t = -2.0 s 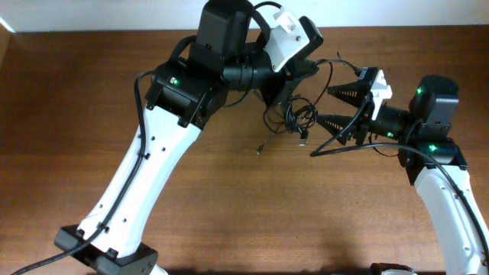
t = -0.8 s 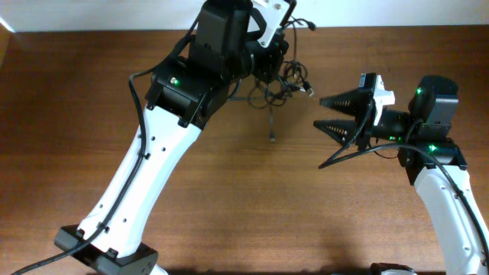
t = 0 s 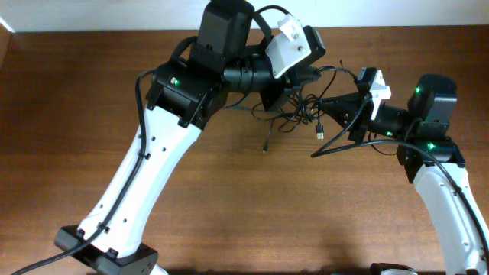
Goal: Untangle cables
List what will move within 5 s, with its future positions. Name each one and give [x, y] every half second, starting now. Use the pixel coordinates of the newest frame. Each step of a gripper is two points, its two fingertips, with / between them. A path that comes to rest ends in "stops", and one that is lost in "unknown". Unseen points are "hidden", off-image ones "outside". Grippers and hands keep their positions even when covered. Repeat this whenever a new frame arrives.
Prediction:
thin black cable: [300, 111] [296, 103] [302, 133] [304, 128] [309, 126] [309, 128] [306, 127] [300, 131] [313, 113] [319, 103] [319, 103]
black cable with silver USB plug: [300, 107] [295, 92] [293, 131] [298, 131] [303, 129] [303, 131] [300, 128] [292, 133] [307, 118] [313, 109] [313, 109]
looped black cable: [289, 116] [292, 107] [298, 134] [299, 132] [304, 129] [304, 132] [302, 130] [298, 134] [310, 118] [316, 109] [316, 109]
robot's left gripper: [317, 76]/[317, 76] [285, 43]/[285, 43] [240, 39]/[285, 54] [250, 79]/[287, 103] [273, 100]/[292, 137] [290, 110]/[302, 136] [291, 103]/[291, 103] [229, 74]/[266, 87] [261, 94]/[292, 121] [287, 90]/[300, 130] [306, 105]/[309, 120]
robot's right gripper: [320, 104]/[321, 103] [317, 111]/[317, 111] [317, 111]/[317, 110] [319, 104]/[319, 104] [319, 106]/[319, 106] [319, 107]/[319, 107] [319, 108]/[319, 108] [319, 107]/[319, 107] [326, 81]/[326, 81] [334, 64]/[334, 64] [333, 68]/[333, 67]

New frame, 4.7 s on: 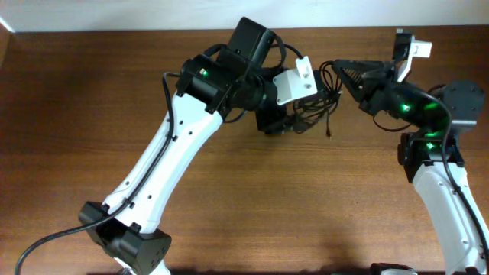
thin black cable: [319, 101] [319, 105] [317, 108] [307, 108] [309, 107] [317, 105] [311, 100] [295, 92] [287, 93] [283, 93] [283, 97]
black cable with silver USB plug: [313, 107] [313, 110] [311, 113] [302, 110] [306, 106] [313, 101] [300, 89] [262, 73] [233, 73] [215, 73] [210, 78]
looped black cable: [316, 107] [316, 110] [314, 113] [304, 113] [306, 111] [314, 109] [305, 100] [274, 88] [247, 92] [237, 95] [236, 109]
robot's left gripper: [299, 96]/[306, 129] [304, 92]/[311, 134] [313, 110]/[313, 110] [288, 89]/[288, 89] [301, 83]/[301, 83] [312, 89]/[312, 89] [272, 63]/[272, 63] [237, 51]/[237, 51] [207, 46]/[207, 46] [166, 49]/[166, 49] [152, 52]/[154, 51]
robot's right gripper: [334, 64]/[334, 64] [332, 68]/[332, 68] [332, 69]/[332, 69] [331, 78]/[339, 60] [328, 101]/[342, 74] [332, 89]/[338, 81] [333, 89]/[333, 89] stops

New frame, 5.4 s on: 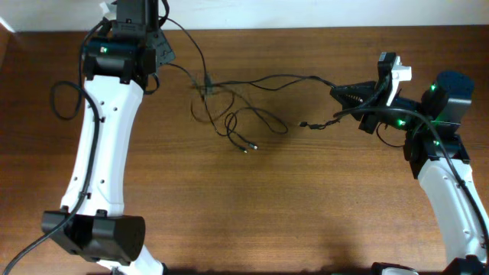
thin black cable: [283, 99] [276, 128] [284, 137] [287, 137] [287, 137] [287, 137] [283, 137] [277, 124] [296, 89] [289, 95] [275, 97]
black cable with silver USB plug: [205, 82] [214, 117] [222, 121] [223, 121] [223, 121] [223, 121] [221, 121] [226, 123] [278, 128] [272, 128] [247, 116]
looped black cable: [235, 119] [239, 127] [244, 130] [244, 130] [244, 130] [244, 130] [243, 130] [248, 134] [290, 141] [290, 142] [283, 138]
robot's left gripper: [146, 53]/[146, 53] [95, 70]/[114, 57] [91, 77]/[129, 53] [139, 68]/[177, 63] [159, 68]/[196, 68] [159, 68]/[196, 67] [159, 68]/[196, 67] [159, 68]/[196, 67] [171, 67]/[206, 68] [247, 62]/[259, 92] [267, 80]/[267, 83]
robot's right gripper: [332, 91]/[332, 91] [332, 92]/[333, 90] [329, 97]/[335, 85] [303, 104]/[331, 98] [293, 116]/[315, 130] [300, 128]/[309, 138] [311, 132]/[314, 134] [288, 94]/[288, 94] [303, 42]/[303, 42] [291, 64]/[291, 64] [268, 76]/[268, 76]

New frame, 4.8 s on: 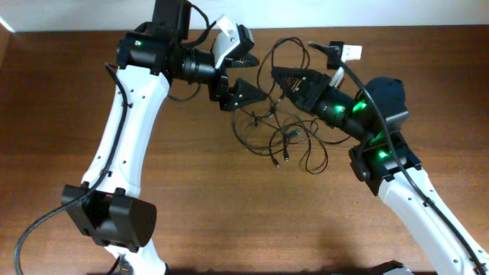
thin black cable: [284, 99] [262, 94] [244, 90] [239, 90] [320, 84] [344, 99] [364, 115] [370, 123] [368, 127] [360, 132] [348, 137]
black cable with silver USB plug: [267, 128] [216, 99] [167, 79] [121, 99] [100, 117] [104, 130] [103, 137] [99, 136] stops
looped black cable: [290, 142] [273, 132] [254, 124] [235, 127] [218, 129] stops
robot's left gripper: [258, 63]/[266, 95] [250, 75]/[250, 75] [112, 72]/[112, 72] [52, 91]/[52, 91] [41, 96]/[41, 96] [34, 109]/[55, 83] [141, 72]/[174, 68] [252, 103]/[280, 119] [276, 147]/[298, 145] [268, 155]/[285, 148] [278, 149]/[278, 149]
robot's right gripper: [273, 72]/[274, 72] [268, 76]/[268, 76] [268, 75]/[268, 75] [273, 72]/[273, 72] [400, 42]/[400, 43] [437, 50]/[437, 50] [444, 67]/[444, 67] [449, 79]/[449, 79] [445, 86]/[445, 86] [443, 89]/[443, 89] [443, 83]/[442, 96]

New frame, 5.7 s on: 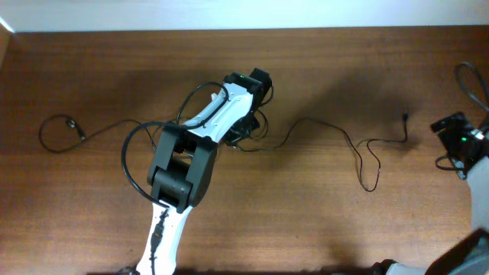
thin black cable: [332, 145] [332, 145] [332, 144] [330, 141] [368, 147] [386, 153] [387, 154] [392, 162] [395, 172] [392, 174] [390, 174]
robot's left gripper: [233, 140]/[233, 140] [230, 139]/[230, 139] [230, 139]/[230, 139] [230, 139]/[230, 139] [267, 143]/[267, 143] [284, 156]/[284, 156] [284, 155]/[284, 155] [282, 160]/[282, 160] [285, 169]/[299, 176] [262, 144]/[297, 154] [175, 112]/[209, 101]
robot's right gripper: [441, 124]/[461, 157] [396, 133]/[415, 145] [407, 140]/[411, 142] [416, 134]/[416, 134] outside outside outside outside outside outside [346, 138]/[381, 147]

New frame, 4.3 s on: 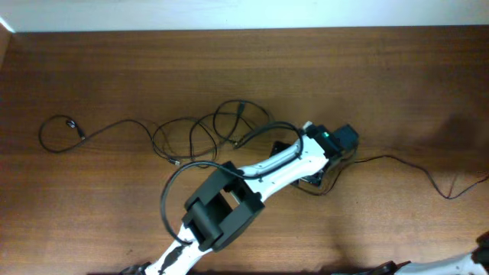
thin black cable: [393, 174] [391, 174] [390, 174] [390, 175] [383, 180] [372, 187] [365, 191] stops
robot's left gripper: [273, 161]/[304, 174] [202, 118]/[238, 114] [170, 112]/[203, 100] [170, 111]/[203, 100] [169, 111]/[203, 100] [169, 111]/[203, 100] [170, 111]/[203, 100] [165, 105]/[199, 93] [90, 120]/[119, 97] stops
robot's right gripper: outside [388, 114]/[422, 128] [312, 176]/[346, 177] [312, 195]/[347, 203] [295, 193]/[330, 196] [273, 216]/[308, 213] [270, 223]/[306, 218] [266, 149]/[302, 144] [241, 150]/[271, 133] [240, 152]/[269, 134] [235, 142]/[259, 127]

